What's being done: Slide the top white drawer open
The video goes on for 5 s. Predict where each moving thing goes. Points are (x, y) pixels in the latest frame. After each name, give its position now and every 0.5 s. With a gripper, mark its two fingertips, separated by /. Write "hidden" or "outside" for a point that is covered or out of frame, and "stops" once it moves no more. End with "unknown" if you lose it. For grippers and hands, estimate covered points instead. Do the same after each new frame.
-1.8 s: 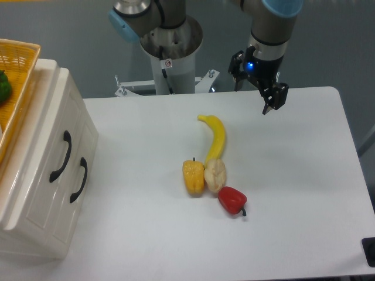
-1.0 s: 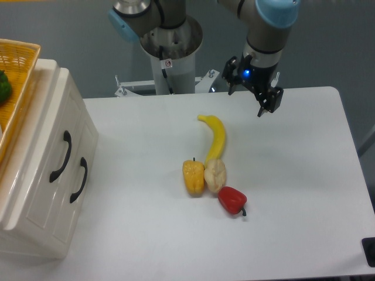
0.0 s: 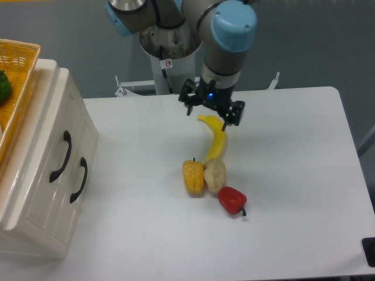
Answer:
gripper: (223, 127)/(191, 113) (193, 134)/(159, 125) (166, 149)/(132, 136) (158, 148)/(122, 142) (142, 154)/(105, 151) (129, 156)/(93, 151) (121, 157)/(84, 151) (112, 158)/(75, 151) (106, 159)/(69, 152) (103, 160)/(67, 152) (102, 161)/(66, 152)

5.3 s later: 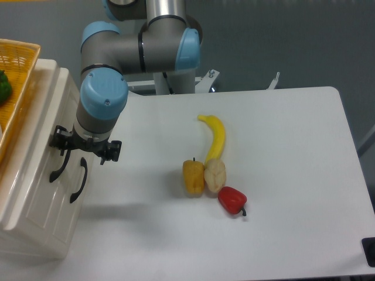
top white drawer with black handle: (46, 153) (46, 153) (46, 153) (46, 153) (48, 154) (51, 154) (57, 155) (63, 155) (70, 156) (77, 156) (83, 157)
gripper: (101, 161)/(65, 152) (101, 163)/(65, 154) (99, 164)/(63, 155) (101, 166)/(65, 158) (107, 167)/(71, 158) (111, 168)/(75, 159) (125, 169)/(90, 159) (136, 171)/(101, 160) (150, 172)/(116, 161) (169, 172)/(134, 163) (181, 171)/(146, 163)

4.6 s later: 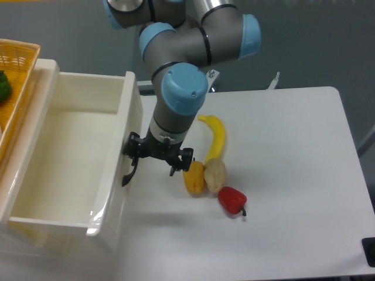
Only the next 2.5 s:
gripper: (170, 172)/(135, 163) (181, 171)/(146, 163) (182, 171)/(147, 163) (172, 167)/(137, 159) (190, 167)/(155, 159) (221, 158)/(187, 148)

